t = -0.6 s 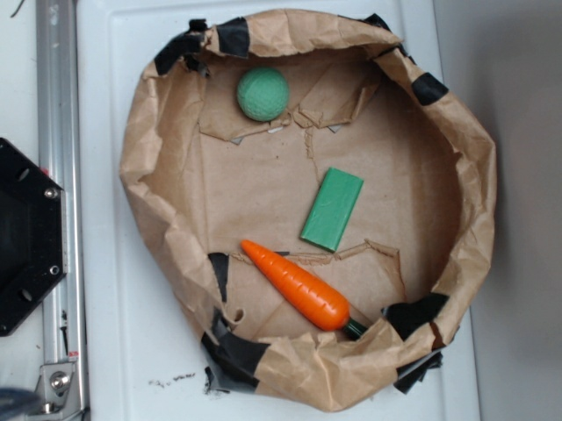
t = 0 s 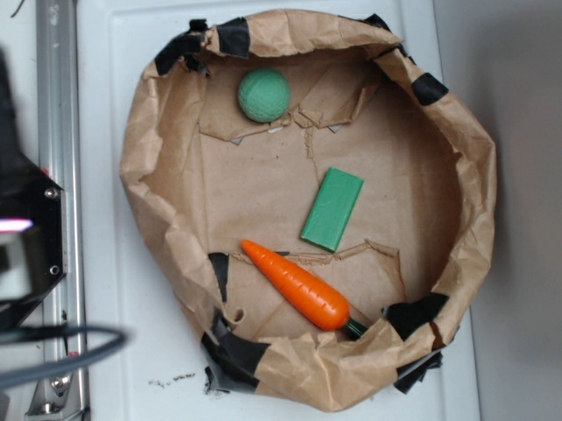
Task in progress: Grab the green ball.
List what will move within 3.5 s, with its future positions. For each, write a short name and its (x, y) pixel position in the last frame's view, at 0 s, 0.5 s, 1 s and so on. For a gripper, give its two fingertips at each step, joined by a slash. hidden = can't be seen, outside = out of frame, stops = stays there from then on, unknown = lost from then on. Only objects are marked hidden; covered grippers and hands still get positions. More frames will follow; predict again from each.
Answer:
robot's right gripper: (14, 115)/(28, 251) (230, 72)/(209, 174) (285, 107)/(244, 182) (277, 98)/(235, 167) (258, 46)/(213, 113) (259, 44)/(217, 108) (288, 41)/(248, 103) (282, 44)/(254, 88)

